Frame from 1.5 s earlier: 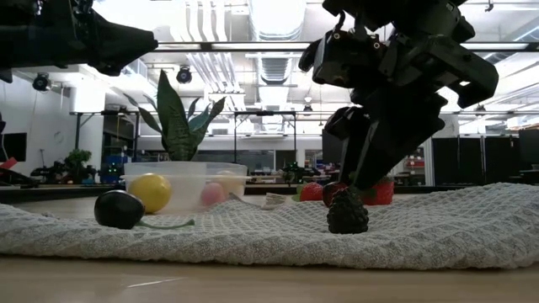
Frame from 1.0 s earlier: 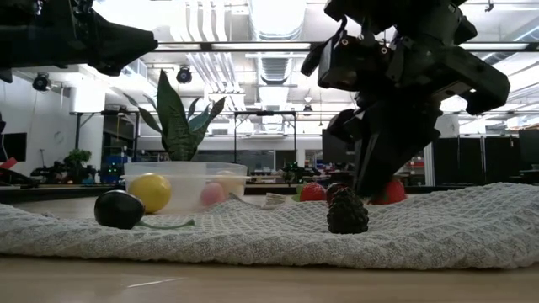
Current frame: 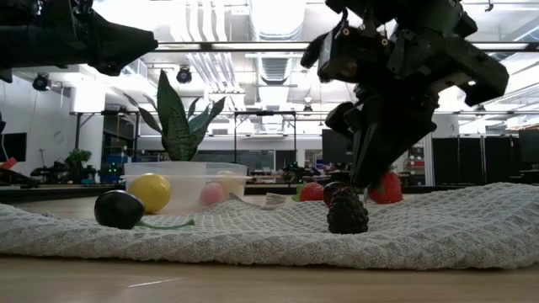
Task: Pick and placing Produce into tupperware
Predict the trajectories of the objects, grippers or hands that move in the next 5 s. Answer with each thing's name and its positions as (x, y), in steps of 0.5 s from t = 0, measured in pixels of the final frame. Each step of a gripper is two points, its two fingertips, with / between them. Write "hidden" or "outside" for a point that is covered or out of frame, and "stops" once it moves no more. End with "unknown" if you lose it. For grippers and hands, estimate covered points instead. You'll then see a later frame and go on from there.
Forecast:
red strawberry: (384, 187) (363, 130) (342, 74) (321, 40) (299, 42) (277, 49) (249, 75) (225, 114) (223, 150) (225, 169) (221, 180)
robot's right gripper: (359, 184)/(359, 184) (329, 102)/(329, 102) (310, 33)/(310, 33) (308, 29)/(308, 29) (283, 36)/(283, 36) (268, 27)/(268, 27) (241, 57)/(241, 57) (209, 103)/(209, 103) (209, 146)/(209, 146) (213, 162)/(213, 162) (213, 164)/(213, 164)

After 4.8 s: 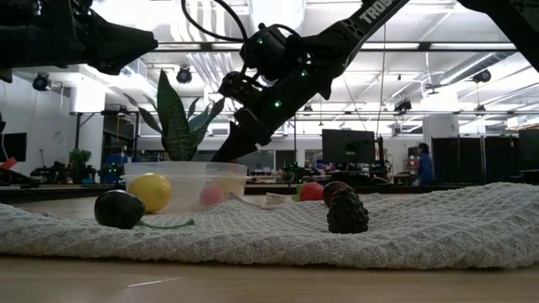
red strawberry: (221, 179) (221, 180) (220, 180) (219, 181) (213, 185) (208, 189) stops
robot's right gripper: (213, 164)/(213, 164) (213, 164)/(213, 164) (212, 163)/(212, 163) (211, 163)/(212, 163) (211, 164)/(213, 163) (218, 114)/(220, 116) (264, 32)/(263, 37) outside/(325, 0) (362, 7)/(350, 18) (351, 59)/(340, 68) (350, 97)/(336, 103)

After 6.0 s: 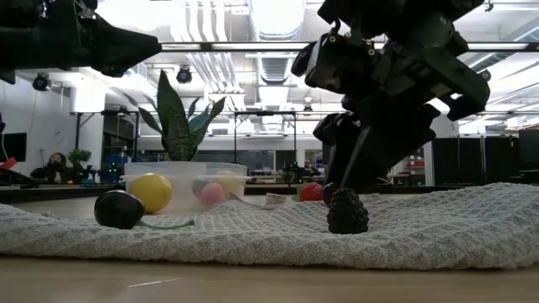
dark red cherry: (336, 194) (336, 194) (336, 194) (336, 194) (332, 193) (320, 181) (308, 169) (275, 133) (238, 107) (219, 85) (205, 118)
robot's right gripper: (348, 194)/(330, 196) (340, 189)/(323, 191) (341, 192)/(326, 194) (344, 198)/(332, 199) (337, 194)/(328, 195) (336, 195)/(331, 196) (316, 173)/(312, 174) (278, 132)/(274, 134) (240, 107)/(238, 107) (220, 86)/(219, 86) (209, 101)/(208, 101)

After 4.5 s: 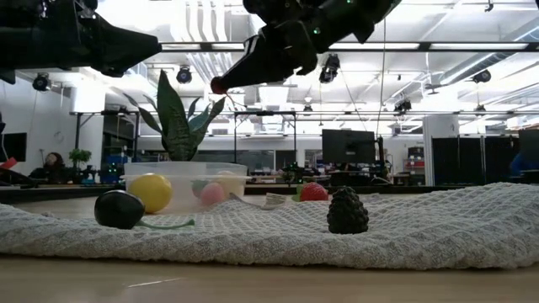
dark red cherry: (219, 85) (205, 118) (197, 145) (200, 163) (203, 181) (205, 189) stops
robot's right gripper: (220, 86)/(219, 86) (209, 101)/(208, 101) (206, 152)/(205, 152) (215, 164)/(215, 163) (216, 165)/(215, 163) (216, 165)/(215, 163) (255, 101)/(252, 104) (291, 37)/(284, 43) (316, 84)/(309, 90) (305, 136)/(311, 141) (303, 150)/(321, 157)

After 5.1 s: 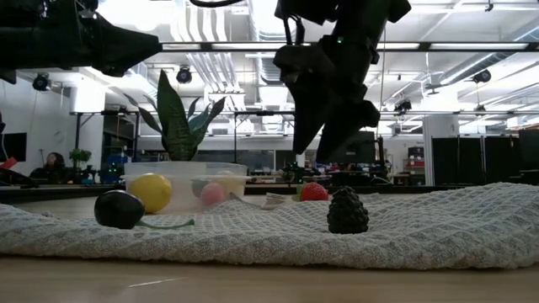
red strawberry: (312, 194) (312, 194) (312, 194) (312, 194) (313, 195) (314, 195) (316, 194) (318, 193) (319, 192) (324, 193) (325, 193)
robot's right gripper: (301, 152)/(320, 160) (303, 158)/(324, 164) (301, 168)/(323, 175) (305, 187)/(328, 194) (306, 192)/(329, 199) (298, 209)/(320, 210) (304, 209)/(324, 208) (307, 206)/(323, 205) (314, 200)/(328, 199) (315, 200)/(328, 198) (319, 202)/(328, 201)

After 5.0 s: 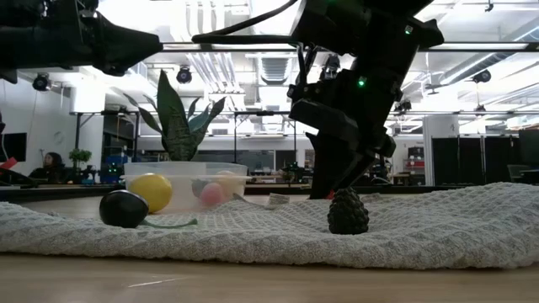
red strawberry: (325, 193) (312, 189) (268, 138) (224, 117) (204, 141) (201, 152) (198, 162) (194, 189) stops
robot's right gripper: (319, 202)/(328, 201) (305, 188)/(313, 188) (264, 138)/(271, 139) (219, 112)/(225, 114) (195, 140)/(200, 141) (190, 157)/(196, 157) (193, 160)/(200, 159) (192, 160)/(201, 159) (206, 146)/(214, 147) (247, 59)/(248, 69) outside

